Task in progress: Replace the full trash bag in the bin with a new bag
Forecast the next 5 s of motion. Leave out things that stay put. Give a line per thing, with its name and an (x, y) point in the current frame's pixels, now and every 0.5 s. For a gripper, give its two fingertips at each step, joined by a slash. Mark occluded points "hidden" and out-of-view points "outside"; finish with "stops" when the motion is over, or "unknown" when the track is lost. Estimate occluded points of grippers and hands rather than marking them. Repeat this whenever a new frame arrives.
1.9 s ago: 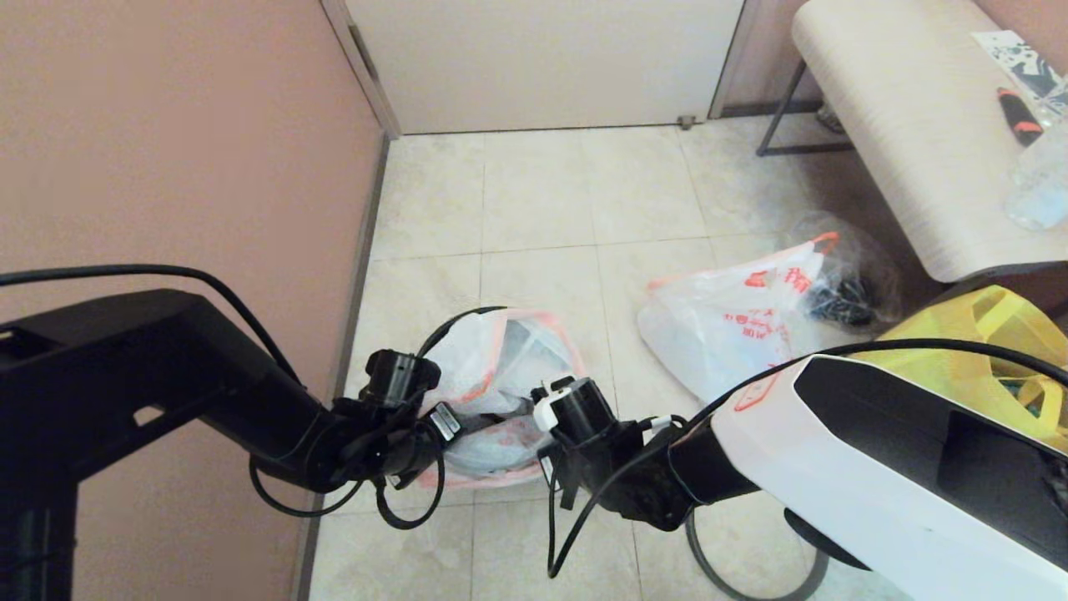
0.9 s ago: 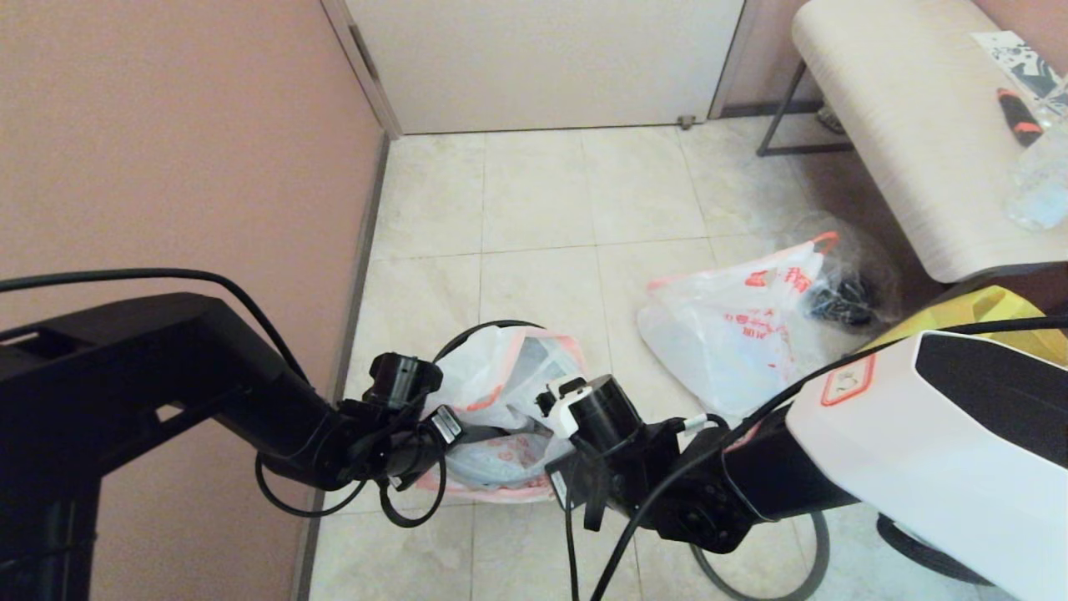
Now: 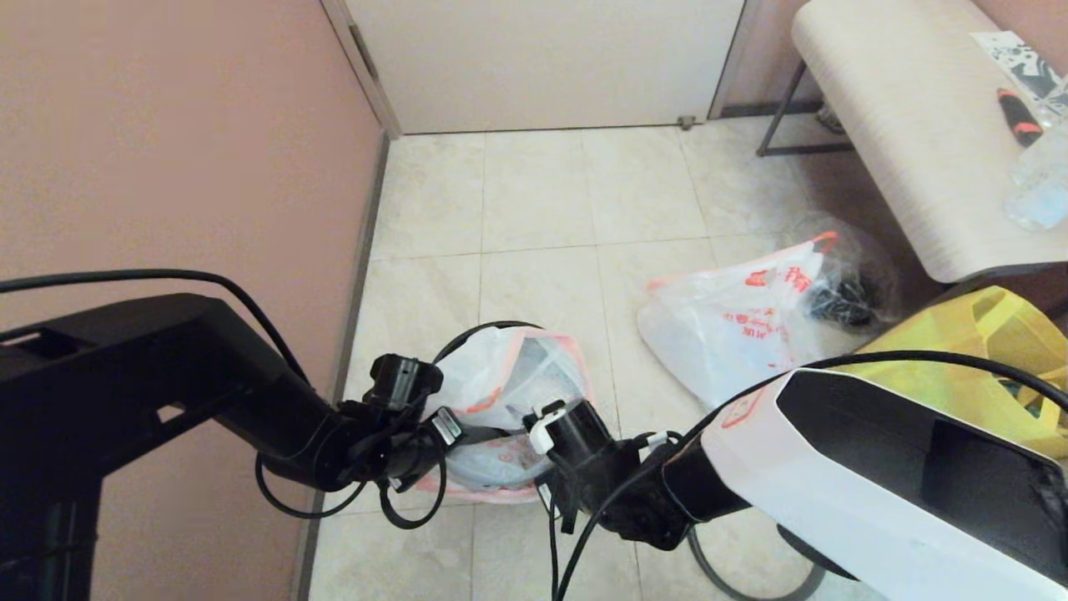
white plastic bag with red print: (499, 414) (499, 414) (509, 428) (520, 444) (529, 458) (531, 460) (534, 462) (538, 468) (548, 459) stops
round trash bin: (497, 411) (494, 411) (507, 426) (520, 443) (533, 458) (536, 460) (539, 462) (543, 472) (548, 465) stops
robot's left gripper: (446, 451)/(452, 446) (448, 466)/(455, 461) (450, 477)/(457, 472) (459, 495)/(466, 491) (463, 496)/(470, 492) (467, 497)/(474, 494) (472, 497)/(479, 494) (474, 503)/(481, 500) (478, 489)/(485, 486) (460, 460)/(467, 456) (475, 472)/(481, 469)
robot's right gripper: (567, 460)/(568, 460) (586, 410)/(587, 410) (595, 385)/(596, 384) (599, 374)/(600, 373) (597, 370)/(599, 369) (569, 397)/(570, 397) (554, 397)/(555, 397) (540, 368)/(541, 368) (581, 350)/(582, 350) (592, 359)/(593, 359) (557, 364)/(558, 364)

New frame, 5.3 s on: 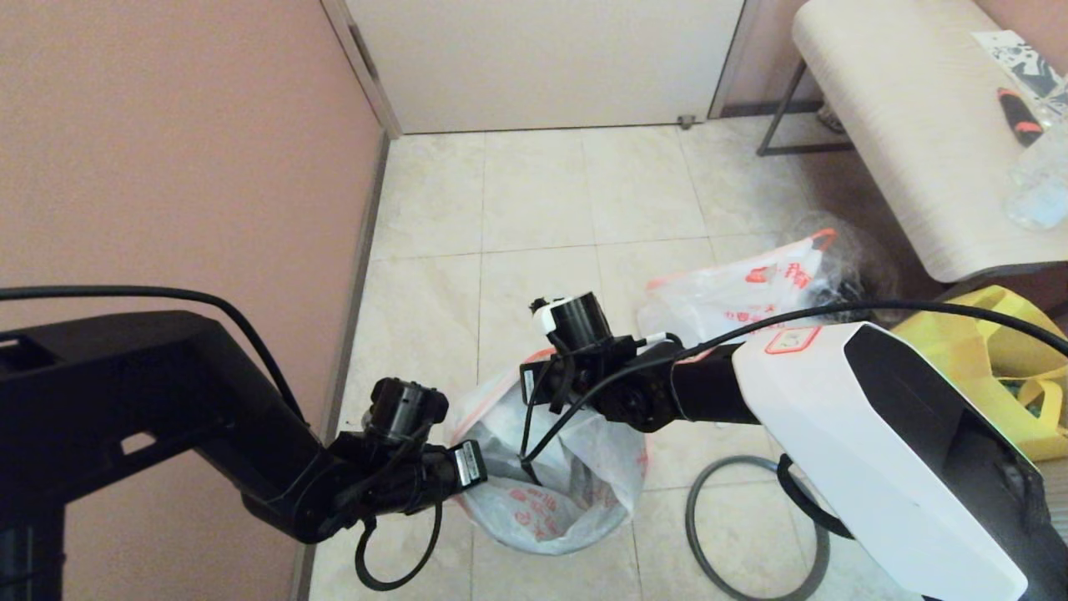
white plastic bag with red print: (547, 456) (557, 478) (571, 479) (553, 449) (552, 446) (566, 466) (569, 471) (565, 467) (559, 460) (550, 457) (545, 460)
round trash bin: (547, 461) (556, 480) (567, 486) (549, 456) (549, 453) (563, 473) (566, 477) (564, 475) (558, 468) (549, 462) (544, 465)
robot's left gripper: (476, 476)/(483, 473) (482, 488)/(489, 485) (487, 482)/(494, 480) (465, 450)/(472, 448) (465, 450)/(471, 448) (476, 462)/(483, 460) (479, 466)/(486, 464) (476, 458)/(482, 457) (472, 456)/(479, 455) (468, 459)/(475, 457) (458, 466)/(480, 462)
robot's right gripper: (543, 370)/(544, 370) (526, 369)/(527, 368) (548, 354)/(550, 354) (582, 334)/(583, 334) (587, 326)/(588, 326) (558, 339)/(560, 339) (556, 340)/(558, 340) (568, 344)/(569, 344) (573, 336)/(575, 336) (585, 352)/(586, 352) (599, 355)/(600, 355)

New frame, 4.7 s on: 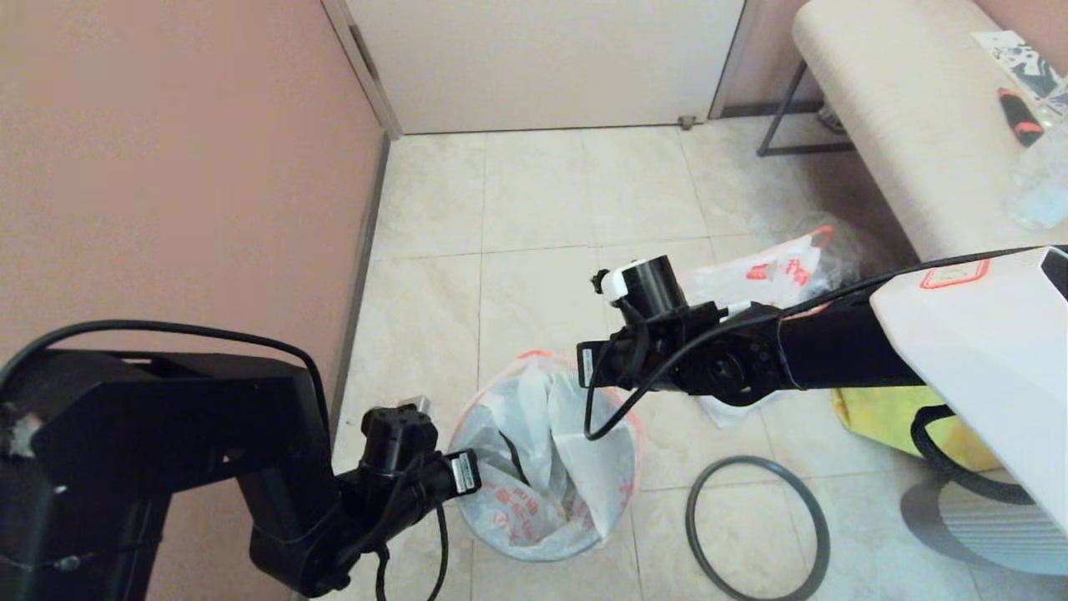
robot's left gripper: (465, 462)/(472, 460) (448, 464)/(484, 457) (410, 462)/(446, 453) (416, 441)/(417, 441) stops
robot's right gripper: (595, 357)/(596, 357) (604, 357)/(606, 357) (594, 375)/(595, 375) (557, 442)/(558, 442) (524, 475)/(525, 474) (555, 451)/(556, 450) (575, 474)/(576, 473) (545, 469)/(546, 468) (532, 398)/(533, 397) (544, 373)/(545, 372) (549, 377)/(550, 377)

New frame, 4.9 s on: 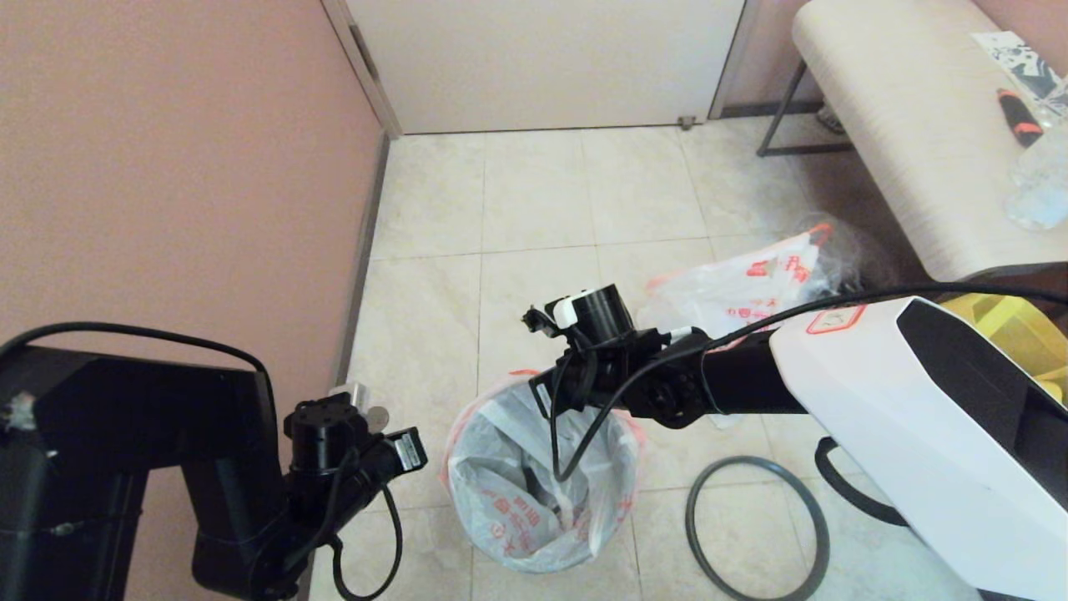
gray bin rim ring: (756, 531) (756, 531) (756, 531) (756, 531) (756, 531) (756, 531) (756, 531) (756, 531) (756, 531) (750, 525) (741, 510)
robot's right gripper: (548, 374)/(549, 373) (555, 391)/(556, 391) (579, 354)/(580, 354) (600, 355)/(601, 355) (590, 398)/(592, 398) (683, 440)/(684, 440) (773, 430)/(774, 430) (782, 459)/(783, 459) (778, 462)/(804, 454) (779, 469)/(803, 460) (794, 475)/(797, 474)

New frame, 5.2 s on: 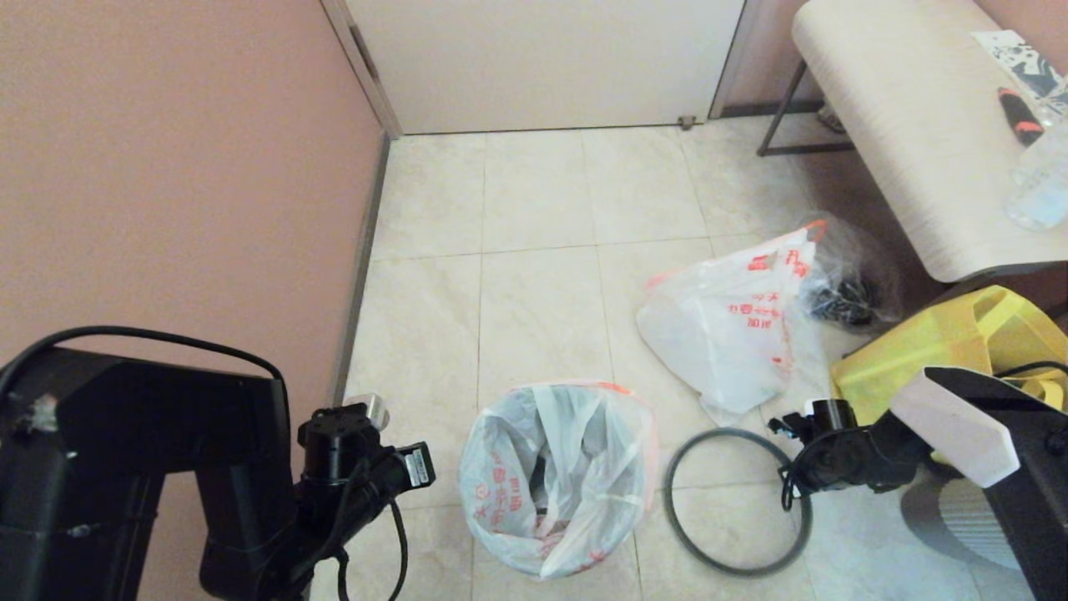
gray bin rim ring: (738, 502) (750, 439) (744, 376) (620, 380) (588, 415) (556, 450) (537, 473) (536, 473) (527, 475) (535, 476) (547, 478)
robot's left gripper: (421, 450)/(422, 450) (420, 458)/(421, 458) (423, 468)/(424, 468) (411, 449)/(412, 449) (396, 436)/(397, 436) stops
robot's right gripper: (803, 476)/(806, 475) (828, 409)/(832, 407) (847, 333)/(851, 331) (718, 345)/(722, 344) (637, 401)/(641, 399) (621, 427)/(624, 425) (620, 421)/(623, 419) (623, 420)/(627, 418) (609, 423)/(612, 421) (617, 415)/(620, 413) (626, 425)/(629, 423)

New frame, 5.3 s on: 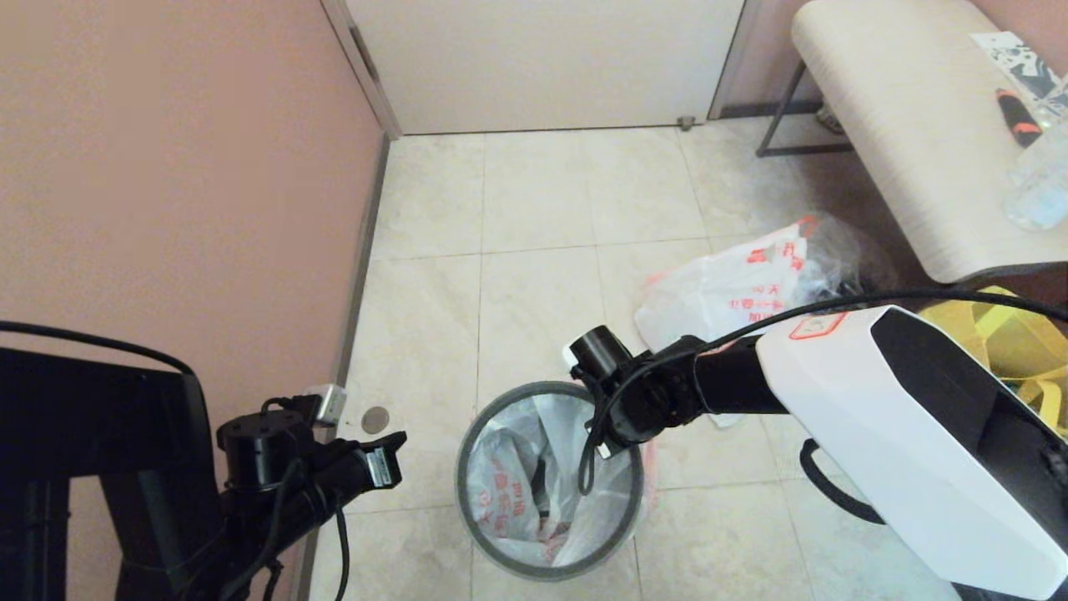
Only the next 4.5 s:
robot's left gripper: (401, 440)/(402, 440) (401, 440)/(402, 440) (402, 441)/(403, 441) (433, 469)/(434, 469) (436, 481)/(437, 481) (461, 449)/(462, 450) (481, 446)/(481, 446) stops
robot's right gripper: (627, 421)/(630, 419) (621, 422)/(625, 420) (605, 430)/(641, 410) (598, 433)/(635, 421) (637, 447)/(638, 446) (633, 469)/(633, 469) (622, 465)/(623, 465) stops

